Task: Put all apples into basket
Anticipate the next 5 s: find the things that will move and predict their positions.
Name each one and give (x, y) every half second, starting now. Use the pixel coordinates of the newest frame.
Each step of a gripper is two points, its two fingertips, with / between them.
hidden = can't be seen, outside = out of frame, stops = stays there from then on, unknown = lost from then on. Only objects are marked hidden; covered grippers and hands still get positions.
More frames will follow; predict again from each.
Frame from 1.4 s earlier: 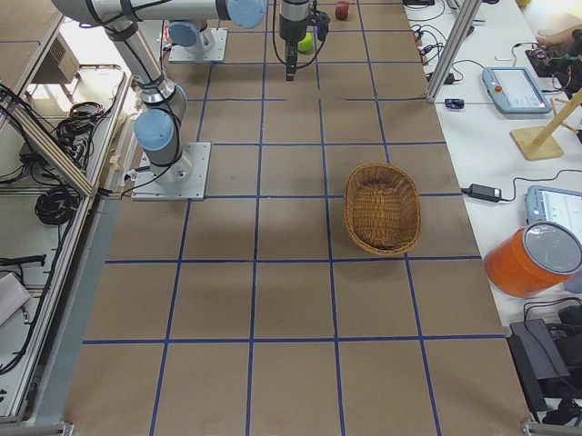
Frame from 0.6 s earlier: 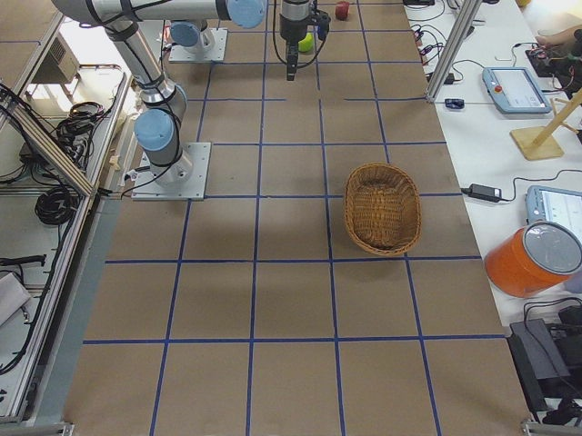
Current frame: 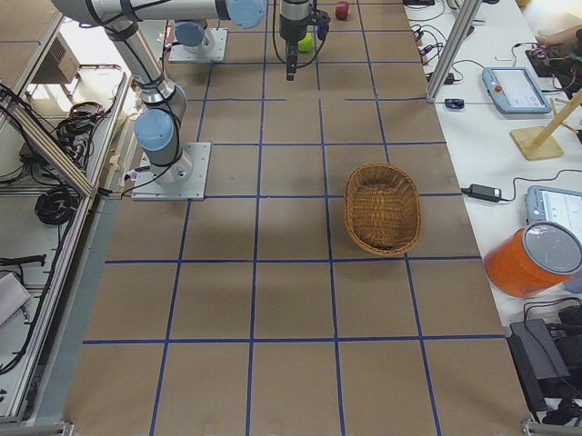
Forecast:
green apple: (305, 42) (306, 43) (307, 44) (308, 49) (309, 64) (309, 79) (309, 92) stops
robot's left gripper: (310, 12)/(310, 23) (305, 32)/(305, 43) (304, 39)/(303, 48) (309, 41)/(311, 50) (309, 72)/(313, 82) (310, 81)/(317, 91) (320, 43)/(325, 54) (310, 7)/(310, 19) outside/(302, 1) outside/(298, 3) (283, 4)/(292, 14)
robot's right gripper: (290, 61)/(290, 80) (290, 62)/(290, 80) (290, 62)/(290, 81) (291, 62)/(291, 81) (291, 63)/(292, 82) (295, 67)/(295, 85) (312, 77)/(314, 95) (314, 74)/(314, 90) (307, 71)/(307, 86) (303, 73)/(302, 88) (305, 79)/(305, 94)

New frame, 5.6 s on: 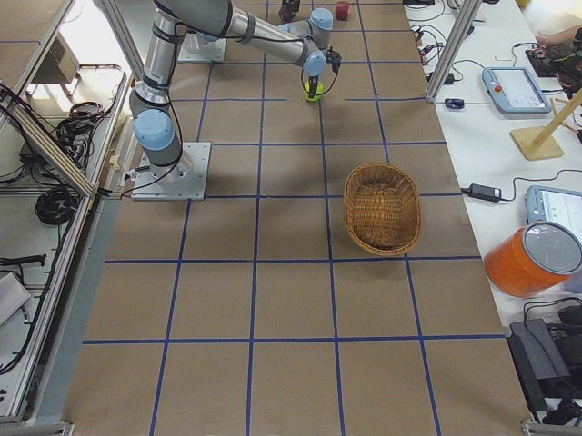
green apple: (313, 91) (337, 111) (361, 131) (375, 155) (377, 183) (380, 211) (381, 227) stops
dark purple apple: (287, 12) (296, 14) (304, 15) (310, 28) (313, 51) (316, 75) (317, 88) stops
robot's left gripper: (285, 7)/(292, 18) (291, 8)/(295, 17) (305, 9)/(307, 18) (314, 24)/(319, 32) (315, 60)/(324, 66) (313, 78)/(322, 84) (319, 71)/(327, 79) (335, 40)/(340, 49) (340, 11)/(340, 20) outside/(342, 4) (343, 1)/(339, 10)
robot's right gripper: (310, 83)/(310, 97) (329, 79)/(329, 93) (361, 104)/(361, 118) (372, 168)/(376, 186) (377, 211)/(381, 230) (379, 204)/(385, 225) (369, 142)/(375, 161) (349, 94)/(356, 111) (324, 69)/(334, 84) (310, 71)/(321, 84) (306, 78)/(317, 91)

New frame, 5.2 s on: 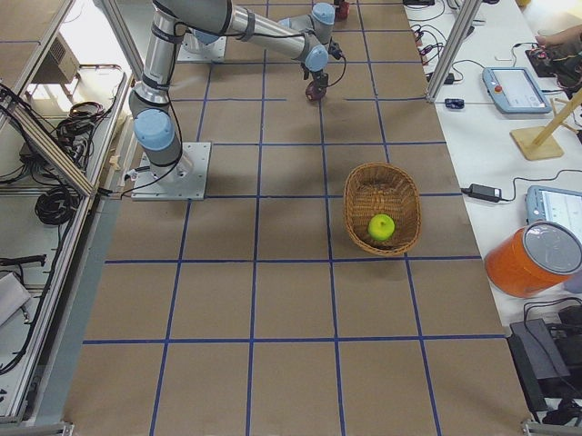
dark purple apple: (316, 90) (331, 97) (347, 105) (360, 119) (366, 156) (371, 194) (374, 202) (376, 199) stops
red apple: (342, 10) (342, 10) (342, 10) (341, 12) (336, 20) (332, 28) (328, 42) (325, 59) (322, 75) (321, 86) (321, 94)
robot's left gripper: (343, 4)/(338, 12) (344, 6)/(340, 15) (347, 5)/(343, 13) (346, 7)/(343, 15) (341, 10)/(340, 16) (333, 27)/(335, 35) (322, 63)/(327, 72) (316, 85)/(323, 95) (316, 67)/(323, 77) (306, 23)/(311, 34) outside/(303, 6)
robot's right gripper: (306, 80)/(318, 93) (311, 85)/(321, 97) (330, 80)/(339, 91) (362, 117)/(367, 130) (372, 173)/(377, 188) (377, 191)/(381, 208) (382, 182)/(385, 203) (379, 159)/(383, 180) (373, 136)/(376, 156) (361, 105)/(365, 122) (346, 75)/(343, 92)

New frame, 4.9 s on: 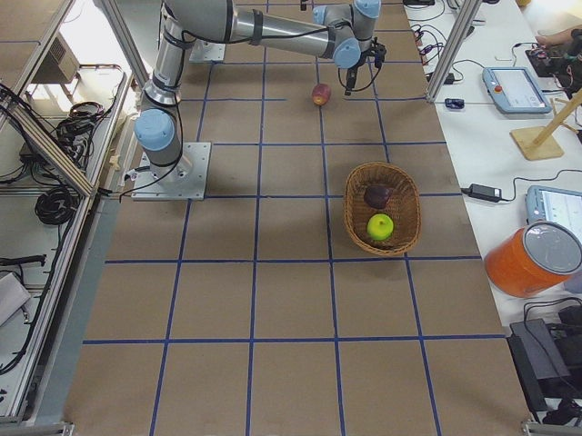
red apple: (321, 94) (321, 94) (321, 94) (322, 94) (329, 94) (335, 93) (358, 112) (373, 132) (377, 148) (382, 163) (385, 171)
robot's left gripper: outside/(304, 11) outside outside outside stops
robot's right gripper: (349, 79)/(348, 95) (333, 77)/(329, 93) (327, 79)/(322, 95) (324, 83)/(318, 99) (323, 85)/(316, 99) (327, 86)/(322, 97) (358, 99)/(354, 110) (377, 136)/(376, 148) (383, 149)/(384, 162) (382, 158)/(383, 171) (382, 155)/(383, 173)

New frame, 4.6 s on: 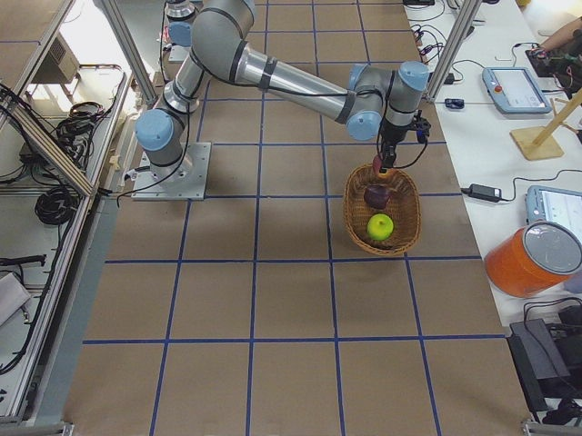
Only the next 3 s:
red apple: (383, 166) (385, 172) (387, 177) (389, 182) stops
robot's right gripper: (382, 158)/(382, 172) (383, 153)/(384, 171) (369, 127)/(370, 146) (336, 77)/(337, 95) (302, 65)/(304, 82) (302, 68)/(302, 85) (301, 61)/(301, 79)

